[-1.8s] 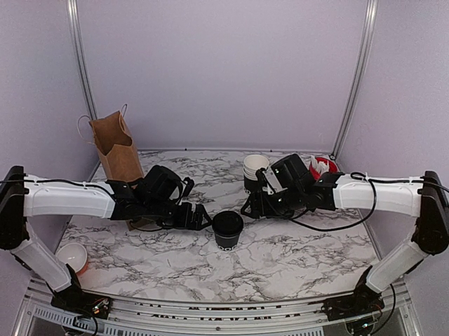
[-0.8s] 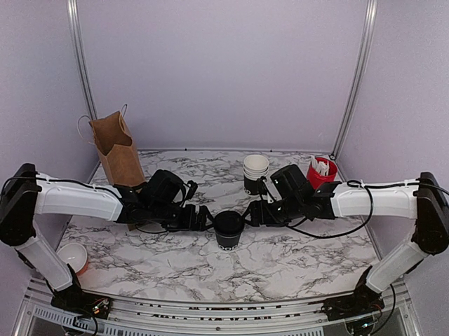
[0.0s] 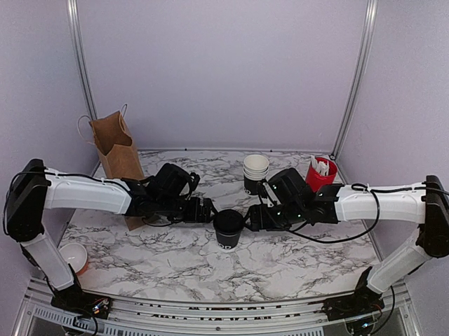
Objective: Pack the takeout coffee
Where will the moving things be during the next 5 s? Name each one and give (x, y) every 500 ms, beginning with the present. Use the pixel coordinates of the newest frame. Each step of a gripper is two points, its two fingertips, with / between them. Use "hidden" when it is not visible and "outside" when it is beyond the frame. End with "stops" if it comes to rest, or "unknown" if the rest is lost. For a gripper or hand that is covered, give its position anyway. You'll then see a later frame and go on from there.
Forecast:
black lidded coffee cup: (228, 230) (230, 228) (230, 227) (230, 227) (229, 226) (227, 224) (227, 223) (228, 223) (233, 232) (238, 241) (240, 249)
robot's left gripper: (193, 217)/(217, 216) (193, 213)/(218, 215) (186, 223)/(210, 224) (190, 225)/(214, 225) (191, 226)/(215, 226) (192, 226)/(216, 225) (192, 227)/(216, 227) (190, 219)/(215, 219) (172, 209)/(198, 205) stops
robot's right gripper: (242, 224)/(260, 224) (245, 220)/(263, 220) (250, 211)/(268, 213) (245, 216)/(262, 217) (243, 218)/(260, 219) (238, 224)/(255, 225) (239, 226)/(256, 226) (234, 191)/(254, 189) (217, 212)/(237, 206) (218, 219)/(239, 212) (219, 223)/(243, 210)

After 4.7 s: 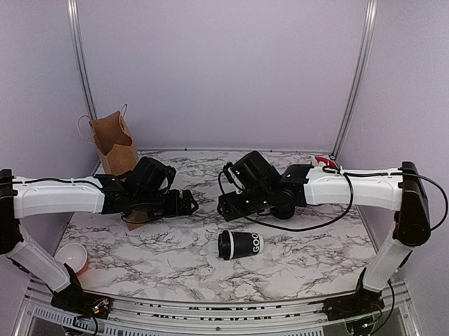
black lidded coffee cup: (240, 245) (240, 251) (240, 252) (240, 252) (240, 252) (241, 254) (241, 257) (231, 243) (225, 226) (224, 212) (223, 208)
robot's left gripper: (172, 211)/(197, 207) (173, 212)/(198, 207) (173, 212)/(198, 208) (174, 213)/(198, 209) (175, 213)/(199, 209) (173, 214)/(198, 211) (172, 214)/(197, 211) (174, 215)/(197, 211) (187, 212)/(204, 199) (197, 208)/(208, 192) (203, 205)/(209, 194)
robot's right gripper: (219, 210)/(240, 204) (228, 237)/(251, 220) (231, 244)/(255, 229) (228, 256)/(254, 240) (242, 255)/(260, 231) (237, 259)/(246, 227) (232, 274)/(235, 243) (220, 254)/(228, 231) (212, 228)/(227, 210) (207, 211)/(226, 195) (206, 209)/(225, 193)

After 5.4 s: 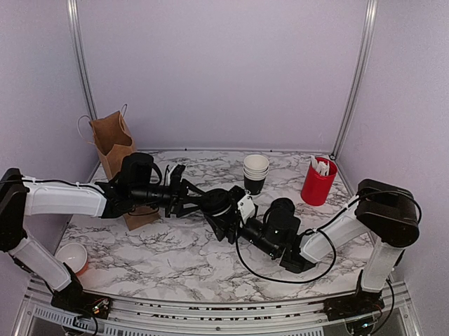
black lidded coffee cup: (222, 212) (220, 221) (219, 227) (221, 228) stops
robot's left gripper: (204, 206)/(208, 197) (203, 210)/(207, 203) (199, 219)/(206, 211) (193, 223)/(203, 216) (196, 208)/(212, 205) (198, 212)/(218, 215) (207, 204)/(233, 214) (206, 213)/(232, 227) (207, 215)/(230, 227) (211, 215)/(232, 226) (211, 215)/(232, 226)
robot's right gripper: (205, 214)/(225, 197) (205, 228)/(225, 209) (210, 238)/(231, 220) (224, 235)/(247, 217) (224, 200)/(244, 191) (235, 205)/(248, 202) (247, 209)/(259, 207) (247, 205)/(258, 204) (245, 211)/(255, 210) (242, 213)/(251, 211) (238, 199)/(246, 198)

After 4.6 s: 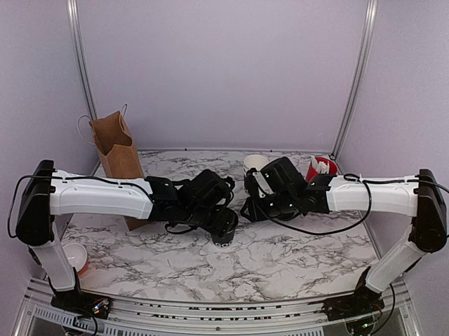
robot's right gripper: (242, 212)/(251, 211) (235, 205)/(243, 204) (237, 216)/(243, 216) (238, 221)/(244, 221) (241, 221)/(247, 221) (228, 216)/(233, 216) (248, 193)/(254, 193) (234, 237)/(239, 237) (247, 197)/(253, 197) (228, 216)/(234, 216) (235, 201)/(242, 202)

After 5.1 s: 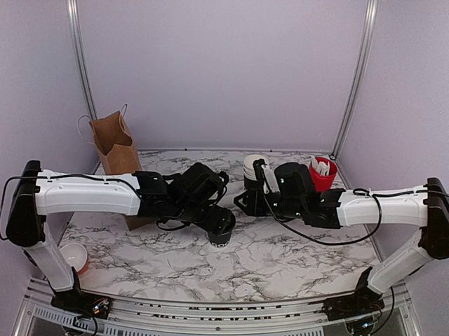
robot's left gripper: (205, 210)/(229, 222) (189, 196)/(210, 200) (197, 203)/(201, 203) (209, 218)/(211, 218) (205, 203)/(210, 204) (211, 217)/(216, 218) (208, 196)/(214, 198) (215, 220)/(223, 223) (207, 195)/(215, 198) (197, 246)/(204, 250) (200, 206)/(210, 209)
robot's right gripper: (235, 200)/(243, 200) (223, 200)/(233, 198) (220, 212)/(231, 209) (221, 212)/(231, 209) (221, 211)/(231, 209) (220, 212)/(230, 209) (220, 212)/(230, 209) (219, 211)/(229, 209) (220, 213)/(230, 210) (220, 213)/(230, 210) (219, 213)/(235, 208)

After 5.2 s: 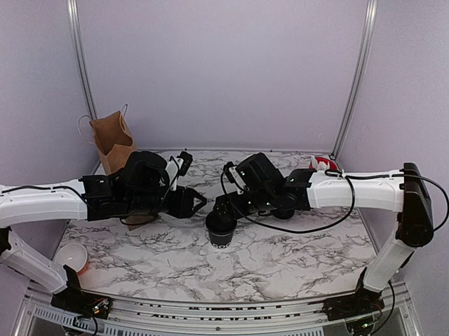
black lidded coffee cup: (221, 229) (221, 229) (219, 228) (220, 227) (222, 227) (239, 227) (282, 229) (310, 224) stops
robot's left gripper: (193, 198)/(205, 201) (168, 181)/(194, 181) (165, 178)/(190, 177) (167, 176)/(192, 175) (169, 173)/(194, 171) (169, 167)/(194, 164) (175, 169)/(199, 167) (176, 169)/(201, 166) (175, 168)/(200, 165) (178, 166)/(202, 164) (177, 148)/(200, 146)
robot's right gripper: (214, 210)/(240, 202) (209, 217)/(237, 205) (208, 226)/(233, 214) (212, 222)/(234, 213) (210, 223)/(234, 213) (224, 223)/(246, 213) (273, 222)/(296, 217) (305, 214)/(329, 216) (303, 213)/(332, 214) (304, 205)/(334, 208) (303, 193)/(332, 197)

